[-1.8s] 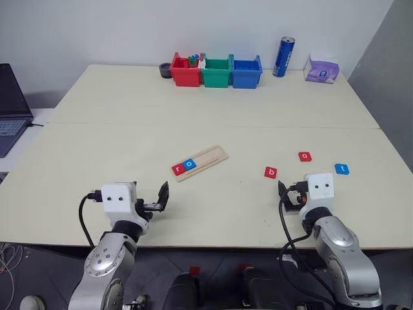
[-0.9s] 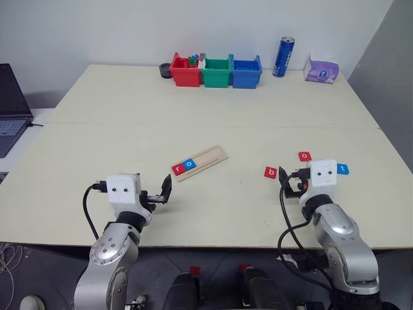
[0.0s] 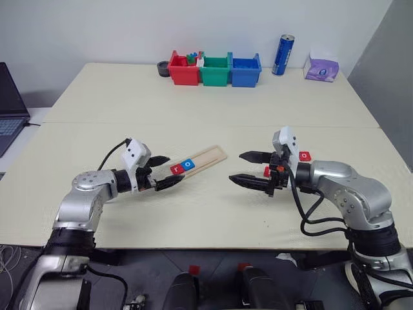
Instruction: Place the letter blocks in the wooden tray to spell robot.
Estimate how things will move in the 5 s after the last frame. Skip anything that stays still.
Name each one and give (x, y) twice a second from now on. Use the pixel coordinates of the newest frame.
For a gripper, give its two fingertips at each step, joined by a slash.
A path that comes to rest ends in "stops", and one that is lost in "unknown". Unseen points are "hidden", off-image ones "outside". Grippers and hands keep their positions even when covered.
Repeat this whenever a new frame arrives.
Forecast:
wooden tray: (199, 163) (199, 163) (199, 163) (200, 163) (204, 173) (210, 190) (215, 191) (216, 188) stops
red letter r block: (178, 169) (178, 169) (178, 169) (178, 168) (181, 176) (186, 189) (190, 188) (192, 184) stops
blue letter o block: (189, 165) (189, 165) (189, 165) (189, 164) (193, 173) (199, 188) (203, 188) (205, 185) stops
left gripper: (170, 159)/(185, 175) (177, 158)/(188, 176) (178, 160)/(188, 179) (179, 160)/(189, 178) (183, 167)/(190, 186) (190, 179)/(192, 202) (196, 179)/(195, 203) (198, 174)/(196, 200) (197, 170)/(194, 197) (193, 156)/(196, 184) (205, 154)/(218, 179)
right gripper: (228, 177)/(239, 156) (226, 174)/(237, 154) (227, 172)/(239, 151) (228, 170)/(240, 150) (232, 180)/(242, 157) (238, 196)/(244, 168) (241, 201)/(245, 172) (241, 199)/(245, 170) (239, 199)/(244, 169) (235, 187)/(246, 162) (253, 177)/(274, 163)

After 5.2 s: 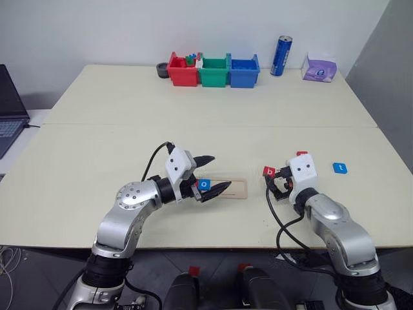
red letter b block: (270, 172) (270, 172) (270, 172) (274, 173) (277, 176) (279, 198) (271, 204) (270, 205) (268, 206) (265, 203) (253, 191)
left gripper: (216, 158)/(232, 181) (216, 166)/(233, 190) (215, 165)/(231, 189) (214, 165)/(231, 188) (216, 166)/(232, 191) (222, 187)/(233, 218) (222, 189)/(230, 222) (220, 192)/(225, 226) (218, 195)/(221, 230) (210, 193)/(213, 228) (181, 176)/(187, 207)
right gripper: (265, 176)/(292, 167) (264, 178)/(292, 171) (260, 175)/(286, 172) (266, 174)/(284, 173) (271, 177)/(285, 176) (274, 202)/(286, 195) (252, 211)/(270, 196) (256, 214)/(267, 194) (261, 217)/(264, 193) (258, 214)/(258, 193) (246, 197)/(247, 184)

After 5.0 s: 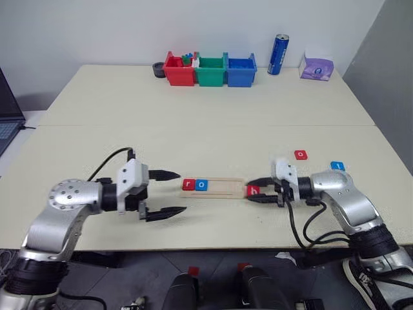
red letter b block: (253, 191) (223, 183) (217, 184) stops
red letter o block: (305, 156) (305, 156) (305, 156) (305, 156) (305, 156) (305, 156) (305, 156) (297, 167) (284, 184) (270, 201) (270, 201)
left gripper: (181, 176)/(187, 207) (161, 177)/(166, 209) (163, 177)/(168, 209) (163, 173)/(168, 205) (182, 165)/(190, 195) (207, 155)/(220, 183) (232, 146)/(249, 171) (234, 151)/(249, 177) (227, 162)/(242, 190) (221, 172)/(234, 203) (226, 177)/(235, 210)
right gripper: (246, 197)/(247, 184) (214, 189)/(216, 178) (209, 189)/(211, 178) (210, 192)/(215, 172) (231, 181)/(240, 163) (260, 169)/(276, 159) (289, 157)/(311, 155) (286, 161)/(308, 156) (271, 172)/(294, 160) (255, 182)/(279, 163) (265, 203)/(272, 178)

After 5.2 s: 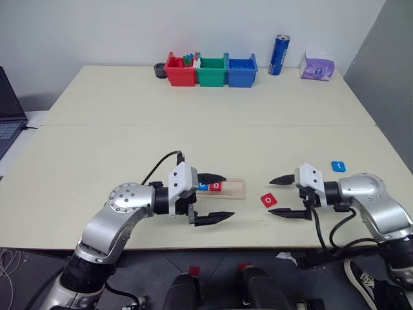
red letter o block: (270, 201) (272, 202) (264, 194) (248, 184) (232, 181) (231, 184) stops
left gripper: (227, 179)/(235, 212) (224, 180)/(230, 215) (215, 175)/(220, 209) (197, 169)/(202, 201) (181, 167)/(187, 198) (181, 167)/(188, 197) (181, 167)/(188, 197) (180, 167)/(188, 197) (180, 167)/(188, 197) (182, 165)/(189, 195) (183, 163)/(191, 193)
right gripper: (268, 211)/(269, 183) (266, 216)/(265, 190) (260, 203)/(260, 186) (242, 191)/(245, 177) (225, 187)/(230, 175) (224, 190)/(229, 178) (224, 190)/(229, 179) (223, 190)/(229, 178) (224, 188)/(230, 176) (228, 181)/(239, 165) (232, 173)/(247, 155)

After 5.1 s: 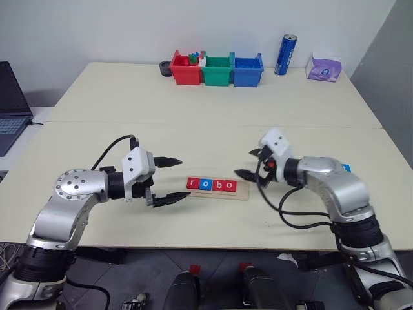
blue letter t block: (341, 169) hidden (341, 167) (319, 174) (283, 186) (273, 194) (272, 194) (270, 193) (258, 188) (247, 183) (243, 187)
left gripper: (183, 162)/(191, 192) (221, 154)/(231, 185) (255, 151)/(268, 180) (252, 158)/(263, 188) (238, 170)/(245, 202) (231, 171)/(238, 203) (230, 170)/(237, 202) (229, 171)/(233, 204) (214, 168)/(219, 201) (200, 166)/(204, 197) (193, 165)/(197, 196)
right gripper: (234, 171)/(249, 152) (280, 161)/(302, 150) (316, 165)/(343, 162) (307, 174)/(327, 171) (278, 188)/(291, 184) (268, 172)/(289, 163) (267, 172)/(287, 153) (261, 203)/(268, 180) (251, 196)/(257, 178) (241, 190)/(245, 175) (239, 193)/(241, 180)

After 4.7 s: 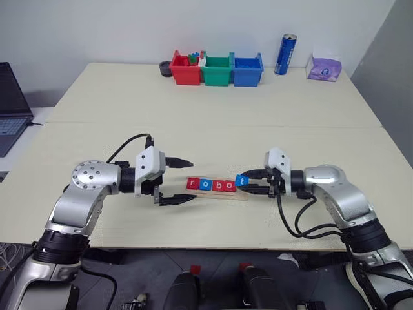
right gripper: (237, 187)/(241, 174) (239, 193)/(242, 180) (239, 193)/(241, 180) (238, 193)/(240, 180) (238, 193)/(240, 179) (238, 197)/(241, 178) (254, 187)/(259, 166) (249, 187)/(249, 185) stops

